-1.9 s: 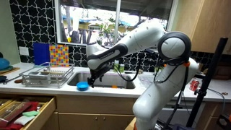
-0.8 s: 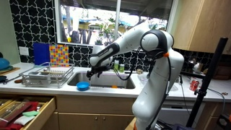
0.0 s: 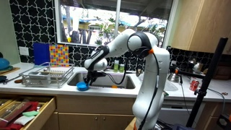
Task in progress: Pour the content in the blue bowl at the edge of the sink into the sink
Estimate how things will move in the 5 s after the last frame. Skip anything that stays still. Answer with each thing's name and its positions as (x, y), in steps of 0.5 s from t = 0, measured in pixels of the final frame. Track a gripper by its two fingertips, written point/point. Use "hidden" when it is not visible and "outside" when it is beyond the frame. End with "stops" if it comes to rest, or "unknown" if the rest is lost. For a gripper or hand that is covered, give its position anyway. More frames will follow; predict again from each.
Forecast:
blue bowl: (83, 86) (89, 82) (95, 78) (98, 75) (99, 73) hidden hidden hidden (94, 67) stops
gripper: (90, 85)/(87, 86) (91, 83)/(90, 84) (99, 73)/(99, 74) (101, 70)/(101, 70) (101, 68)/(101, 68) (96, 68)/(96, 68) (92, 63)/(92, 64) stops

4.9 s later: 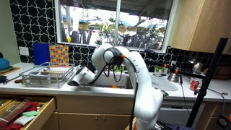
gripper: (91, 63)/(92, 63) (91, 62)/(91, 63) (90, 63)/(90, 64) (90, 64)/(90, 64) (89, 66)/(89, 66) (89, 71)/(89, 72) (91, 70)/(91, 71) (91, 68)/(91, 68) (92, 67)/(92, 68) (90, 72)/(89, 72) (88, 70)/(88, 71)

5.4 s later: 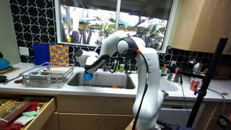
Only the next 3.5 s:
blue bowl: (88, 75) (85, 77) (80, 81) (80, 82) (79, 83) (78, 86) stops
gripper: (91, 71)/(91, 71) (89, 73)/(88, 73) (84, 78)/(84, 78) (86, 78)/(85, 79) (83, 81)/(83, 81) (83, 84)/(83, 84) (85, 82)/(81, 83) (91, 73)/(84, 75)

